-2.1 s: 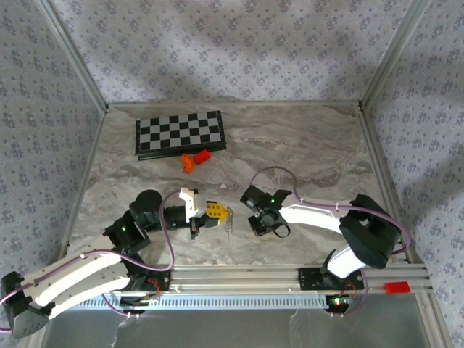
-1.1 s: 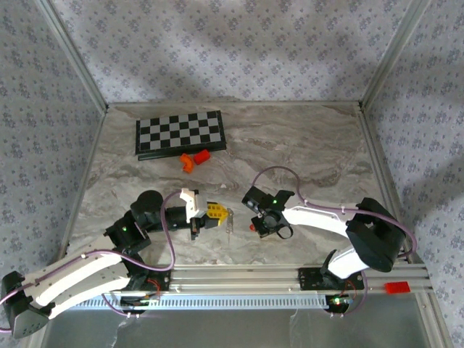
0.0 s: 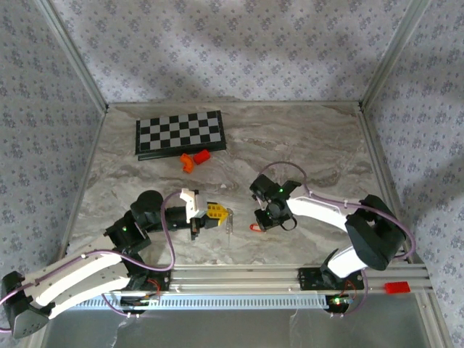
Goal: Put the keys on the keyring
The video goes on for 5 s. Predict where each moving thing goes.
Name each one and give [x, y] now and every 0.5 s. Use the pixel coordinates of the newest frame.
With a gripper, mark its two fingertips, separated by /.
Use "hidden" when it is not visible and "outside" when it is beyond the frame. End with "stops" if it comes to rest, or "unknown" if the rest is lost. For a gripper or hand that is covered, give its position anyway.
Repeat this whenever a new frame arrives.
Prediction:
key with red tag: [258, 228] [258, 228] [258, 228] [258, 228] [258, 228] [258, 228] [258, 228] [258, 228] [254, 223] [245, 214] hidden
robot's left gripper: [227, 212]/[227, 212] [228, 213]/[228, 213] [229, 213]/[229, 213] [229, 214]/[229, 214] [229, 214]/[229, 214] [229, 214]/[229, 214] [229, 214]/[229, 214] [229, 214]/[229, 214] [228, 214]/[228, 214] [230, 208]/[230, 208] [237, 208]/[237, 208]
robot's right gripper: [263, 225]/[268, 223] [259, 223]/[263, 221] [261, 227]/[265, 224] [262, 229]/[267, 226] [263, 230]/[267, 228] [263, 230]/[266, 228] [264, 231]/[266, 229] [265, 230]/[265, 230] [261, 220]/[261, 220] [249, 208]/[249, 208] [250, 206]/[250, 206]

